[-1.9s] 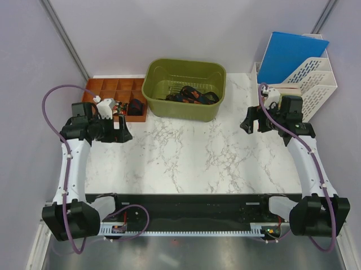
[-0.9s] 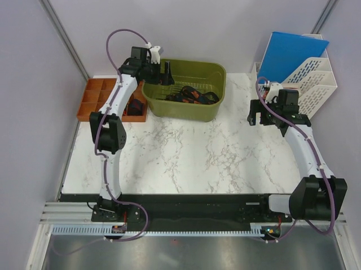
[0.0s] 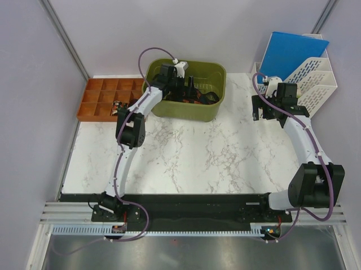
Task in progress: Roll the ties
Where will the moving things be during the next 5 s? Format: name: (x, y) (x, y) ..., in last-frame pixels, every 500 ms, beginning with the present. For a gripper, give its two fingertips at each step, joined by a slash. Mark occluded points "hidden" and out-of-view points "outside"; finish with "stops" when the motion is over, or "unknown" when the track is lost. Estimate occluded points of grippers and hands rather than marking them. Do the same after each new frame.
dark tie with orange flowers: (195, 96) (197, 93) (197, 77) (199, 66) (189, 75) (161, 105) (171, 96) (176, 114) (180, 132) (190, 141) (206, 144)
robot's left gripper: (184, 91)/(196, 94) (191, 87)/(191, 87) (190, 47)/(190, 47) (192, 37)/(192, 37) (170, 36)/(170, 36) (156, 65)/(156, 65) (158, 64)/(158, 64) (152, 60)/(152, 60) (117, 97)/(136, 111) (142, 134)/(152, 151) (153, 135)/(157, 151)
robot's right gripper: (254, 114)/(273, 111) (255, 115)/(274, 111) (253, 117)/(273, 114) (248, 115)/(266, 111) (242, 113)/(259, 105) (234, 120)/(248, 110) (185, 126)/(193, 111) (163, 127)/(167, 118) (182, 132)/(182, 132) (234, 156)/(234, 156) (245, 157)/(245, 157)

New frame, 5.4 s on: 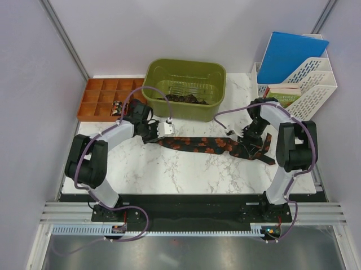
dark tie with orange flowers: (219, 146) (207, 148) (203, 149) (204, 149) (206, 154) (207, 158) (208, 159) (208, 159) (208, 159) (215, 156) (217, 156)
robot's left gripper: (156, 137)/(156, 140) (137, 136)/(137, 136) (133, 141)/(133, 141) (127, 141)/(128, 143) (126, 142)/(127, 145) (126, 134)/(131, 145) (127, 133)/(133, 145) (126, 132)/(133, 146) (127, 133)/(133, 145) (131, 139)/(135, 153) (141, 143)/(143, 157)
robot's right gripper: (250, 157)/(250, 157) (245, 161)/(245, 161) (242, 152)/(243, 145) (252, 147)/(254, 138) (257, 169)/(258, 164) (253, 159)/(256, 148) (242, 175)/(245, 158) (243, 175)/(243, 162) (245, 169)/(244, 164) (255, 164)/(254, 156) (229, 157)/(227, 141)

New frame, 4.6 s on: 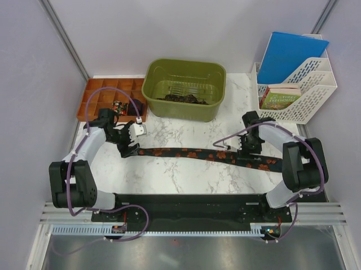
dark tie with orange flowers: (217, 156) (217, 156) (216, 156) (216, 156) (218, 158) (221, 161) (223, 161) (224, 161) (226, 161) (234, 161) (235, 161)
robot's left gripper: (134, 139)/(137, 154) (144, 142)/(145, 156) (160, 147)/(159, 159) (162, 150)/(161, 155) (162, 148)/(162, 153) (143, 134)/(146, 148) (134, 141)/(136, 154) (137, 145)/(137, 154) (138, 149)/(138, 160) (144, 148)/(143, 159) (149, 149)/(148, 158)
robot's right gripper: (253, 161)/(252, 148) (220, 156)/(219, 141) (205, 159)/(204, 145) (206, 159)/(204, 151) (208, 160)/(206, 154) (215, 166)/(212, 154) (195, 152)/(195, 138) (169, 150)/(170, 149) (175, 156)/(176, 155) (186, 159)/(187, 156) (180, 152)/(181, 150)

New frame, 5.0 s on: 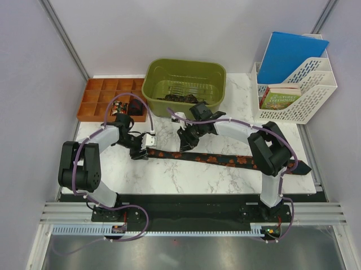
robot's left gripper: (149, 149)/(148, 159) (150, 150)/(150, 155) (164, 147)/(163, 152) (171, 151)/(171, 155) (172, 151)/(172, 156) (172, 151)/(172, 156) (168, 150)/(168, 159) (162, 148)/(163, 158) (167, 149)/(167, 155) (173, 154)/(173, 159) (173, 154)/(173, 158)
robot's right gripper: (180, 151)/(181, 149) (177, 155)/(178, 153) (176, 155)/(178, 153) (178, 148)/(183, 146) (175, 147)/(180, 148) (172, 150)/(175, 151) (176, 154)/(176, 154) (177, 155)/(177, 155) (177, 155)/(177, 155) (177, 154)/(177, 154) (178, 147)/(183, 148)

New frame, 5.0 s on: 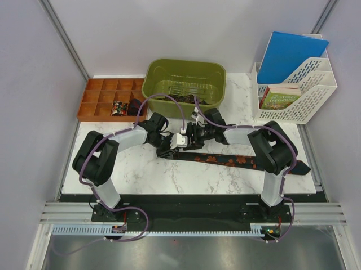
dark tie with orange flowers: (240, 161) (240, 161) (241, 161) (241, 161) (242, 161) (243, 161) (249, 159) stops
robot's left gripper: (173, 154)/(173, 158) (173, 154)/(173, 158) (169, 150)/(169, 159) (168, 148)/(168, 158) (173, 151)/(173, 155) (184, 152)/(184, 157) (183, 153)/(183, 158) (183, 155)/(183, 159) (182, 150)/(183, 157) (180, 148)/(180, 162) (180, 152)/(180, 158)
robot's right gripper: (178, 147)/(183, 149) (178, 152)/(180, 152) (182, 155)/(182, 155) (183, 156)/(183, 156) (183, 156)/(183, 156) (182, 156)/(182, 156) (185, 153)/(191, 154) (192, 155)/(193, 156) (192, 158)/(192, 158) stops

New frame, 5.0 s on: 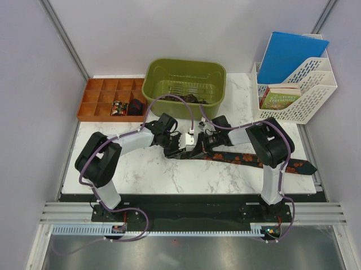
dark tie with orange flowers: (249, 160) (250, 160) (250, 159) (250, 159) (250, 158) (242, 158) (240, 158) (238, 159) stops
robot's left gripper: (180, 152)/(180, 158) (189, 149)/(189, 154) (190, 150)/(190, 154) (188, 151)/(188, 154) (186, 152)/(186, 154) (178, 153)/(178, 155) (177, 153)/(177, 155) (173, 157)/(173, 159) stops
robot's right gripper: (190, 158)/(190, 158) (189, 157)/(189, 157) (189, 156)/(190, 156) (189, 154)/(192, 155) (190, 152)/(193, 153) (187, 145)/(191, 147) (200, 133)/(206, 135) (193, 148)/(198, 149) (180, 153)/(185, 155) (177, 156)/(182, 158) (173, 154)/(178, 158)

